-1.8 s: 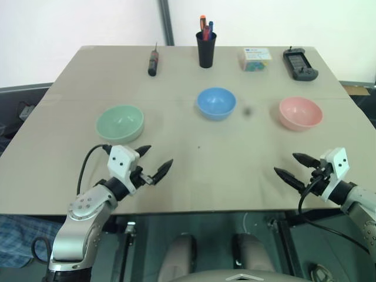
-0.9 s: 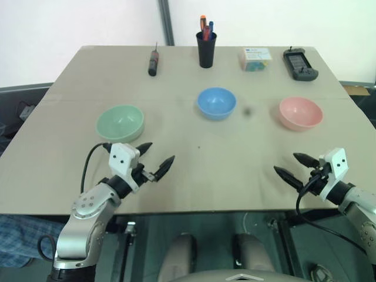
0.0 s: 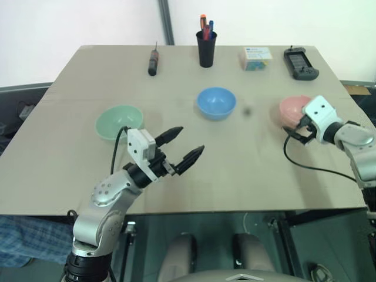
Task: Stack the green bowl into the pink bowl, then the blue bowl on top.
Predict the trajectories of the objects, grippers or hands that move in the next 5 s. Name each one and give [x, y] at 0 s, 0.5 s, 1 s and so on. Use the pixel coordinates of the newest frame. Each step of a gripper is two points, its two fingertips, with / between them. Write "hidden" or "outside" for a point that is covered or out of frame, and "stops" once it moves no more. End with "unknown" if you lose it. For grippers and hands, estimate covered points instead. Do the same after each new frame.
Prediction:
pink bowl: [300, 113] [300, 113] [305, 112] [269, 120] [238, 138] [233, 139] stops
left gripper: [183, 127]/[204, 145] [190, 125]/[211, 145] [190, 125]/[211, 145] [188, 129]/[209, 149] [172, 137]/[193, 158] [164, 143]/[184, 164] [152, 135]/[173, 154] [139, 127]/[162, 145] [126, 122]/[150, 137] [125, 126]/[146, 140] [133, 129]/[142, 134]
right gripper: [304, 112]/[282, 127] [305, 117]/[287, 133] [295, 119]/[291, 124] [267, 136]/[260, 140] [240, 153]/[237, 159] [224, 142]/[230, 166] [237, 130]/[238, 157] [249, 118]/[247, 149] [260, 107]/[254, 140] [261, 106]/[253, 140] [264, 102]/[254, 136]

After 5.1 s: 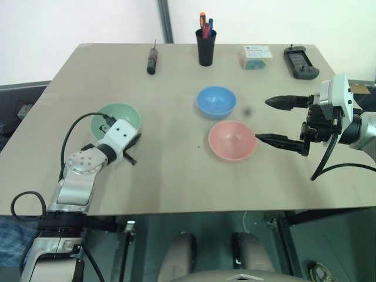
green bowl: [116, 123] [160, 101] [206, 104] [220, 110] [226, 113] [231, 120] [234, 136] [233, 137] [232, 137] [232, 137] [228, 137]
left gripper: [135, 130]/[142, 133] [175, 118]/[180, 122] [213, 127]/[216, 133] [225, 134]/[226, 139] [230, 139]/[231, 145] [238, 145]/[237, 152] [233, 114]/[234, 149] [164, 101]/[182, 123] [123, 103]/[150, 117] [115, 108]/[143, 120] [110, 118]/[138, 131]
right gripper: [265, 102]/[255, 135] [263, 103]/[253, 137] [262, 104]/[252, 138] [262, 104]/[253, 138] [263, 103]/[253, 137] [263, 103]/[252, 137] [264, 105]/[253, 137] [255, 97]/[244, 127] [237, 85]/[229, 112] [220, 88]/[211, 109] [209, 97]/[201, 115]

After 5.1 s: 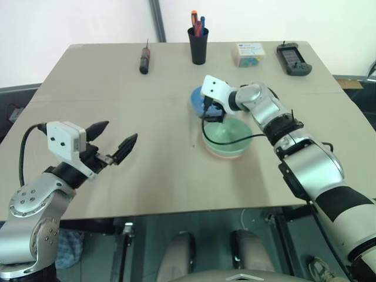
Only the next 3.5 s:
pink bowl: [227, 140] [227, 144] [227, 146] [229, 146] [231, 146] stops
green bowl: [227, 137] [227, 140] [227, 143] [230, 142] [231, 143] stops
blue bowl: [210, 102] [210, 101] [213, 98] [214, 73] [225, 84] [246, 119] [241, 130] [238, 136]
left gripper: [109, 121]/[137, 133] [118, 126]/[144, 140] [122, 127]/[148, 142] [132, 125]/[156, 142] [149, 118]/[168, 138] [163, 115]/[178, 136] [164, 118]/[179, 139] [164, 123]/[180, 143]
right gripper: [207, 99]/[199, 117] [203, 104]/[197, 113] [201, 106]/[196, 111] [205, 91]/[201, 97] [222, 103]/[219, 112] [246, 135]/[244, 145] [257, 135]/[252, 153] [272, 135]/[264, 156]

